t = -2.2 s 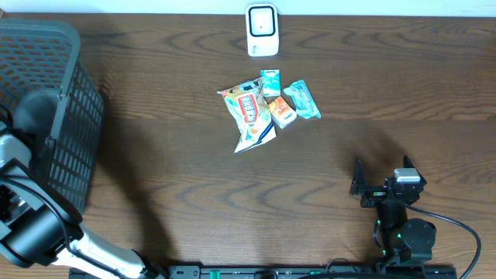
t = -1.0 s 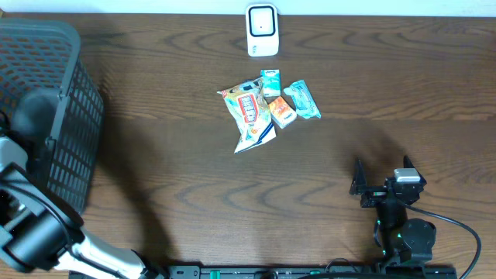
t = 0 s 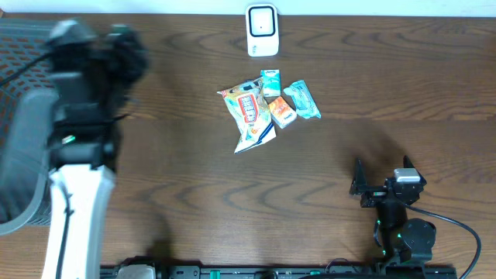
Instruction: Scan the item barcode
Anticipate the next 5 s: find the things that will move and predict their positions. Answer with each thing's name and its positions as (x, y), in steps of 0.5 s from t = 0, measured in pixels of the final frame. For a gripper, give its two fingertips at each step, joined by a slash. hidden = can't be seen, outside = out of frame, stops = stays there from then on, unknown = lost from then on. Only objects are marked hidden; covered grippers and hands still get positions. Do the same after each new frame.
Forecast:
left gripper: (138, 57)/(124, 67) (215, 89)/(200, 95) (210, 106)/(194, 113) (172, 99)/(175, 117) (156, 101)/(166, 125) stops
right gripper: (358, 159)/(406, 156) (358, 159)/(406, 156) (358, 159)/(406, 156) (358, 159)/(406, 156) (359, 158)/(407, 154) (368, 173)/(422, 156) (353, 157)/(398, 140) (319, 113)/(342, 111) (298, 89)/(309, 94) (296, 95)/(309, 95) (293, 101)/(310, 97)

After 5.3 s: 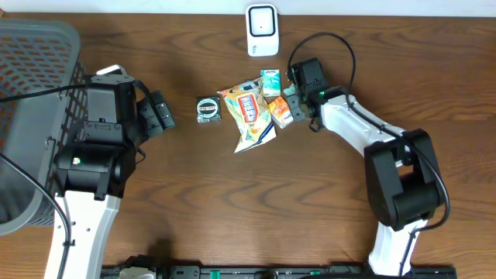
light teal wipes packet: (302, 100) (307, 107) (313, 114) (321, 117) (324, 119) (324, 119) (321, 116) (312, 76) (269, 45) (267, 46) (274, 52)
right gripper: (291, 105)/(310, 98) (300, 110)/(313, 107) (309, 116)/(316, 116) (330, 109)/(339, 113) (337, 100)/(351, 106) (319, 109)/(329, 113) (317, 112)/(322, 115) (308, 73)/(311, 75) (264, 44)/(267, 45) (263, 45)/(266, 46) (271, 49)/(274, 52)

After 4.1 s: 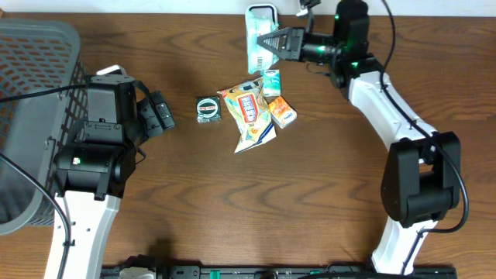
light teal wipes packet: (262, 41) (268, 47) (275, 53) (276, 40) (282, 40) (294, 51) (323, 87) hidden (325, 111) (325, 111) (320, 102)
right gripper: (257, 40)/(260, 42) (264, 45)/(267, 47) (272, 50)/(275, 52) (271, 38)/(275, 41) (277, 38)/(280, 41) (288, 49)/(292, 51) (310, 89)/(322, 87) (297, 102)/(314, 96) (290, 94)/(308, 87) (315, 103)/(331, 99) (315, 101)/(326, 98)

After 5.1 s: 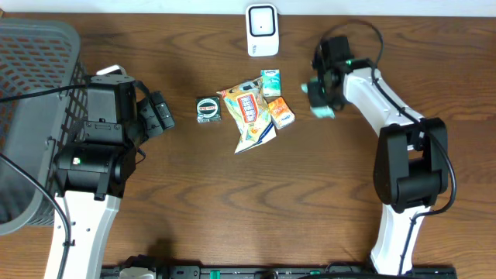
light teal wipes packet: (319, 98) (285, 42) (264, 9) (261, 10) (269, 13) (321, 31) (373, 49) (419, 67) hidden hidden hidden
right gripper: (314, 98)/(323, 96) (281, 48)/(289, 46) (259, 18)/(266, 17) (256, 18)/(263, 16) (265, 18)/(272, 17) (317, 31)/(324, 31) (369, 45)/(376, 45) (405, 60)/(414, 61) (372, 55)/(383, 58) (365, 55)/(378, 59) (391, 64)/(406, 67)

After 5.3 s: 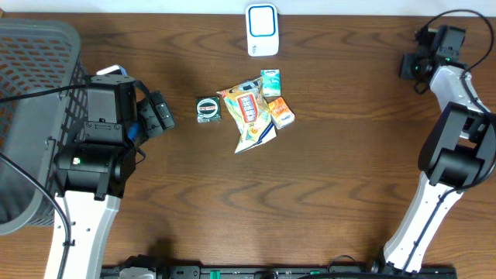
light teal wipes packet: hidden (448, 70) hidden (451, 67) (457, 68) (464, 71) stops
orange tissue pack: (281, 112) (281, 112) (281, 112) (281, 112) (281, 112) (281, 112) (281, 112) (281, 113) (308, 110) (315, 109) (314, 111)
right gripper: (403, 70)/(419, 74) (451, 85)/(459, 93) (437, 70)/(449, 77) (432, 69)/(448, 76) (427, 57)/(441, 65) (417, 39)/(428, 48) (290, 81)/(302, 86) (274, 109)/(291, 106) (299, 112)/(317, 107) (298, 108)/(319, 102) (299, 112)/(319, 108)

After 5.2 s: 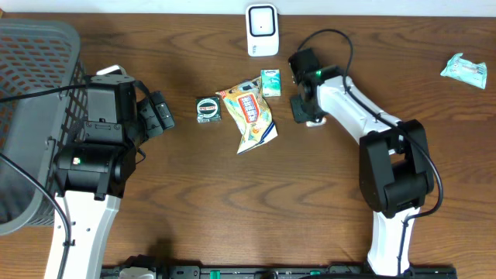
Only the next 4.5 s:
orange tissue pack: (313, 112) (282, 111) (307, 121) (307, 121) (306, 121) (297, 100) (291, 82) (285, 82) (275, 87) (268, 40)
right gripper: (300, 115)/(319, 111) (282, 108)/(290, 110) (322, 119)/(331, 123) (317, 111)/(329, 115) (308, 116)/(316, 119) (297, 96)/(302, 99) (291, 79)/(295, 80) (285, 79)/(289, 81) (275, 84)/(281, 87) (265, 43)/(275, 40)

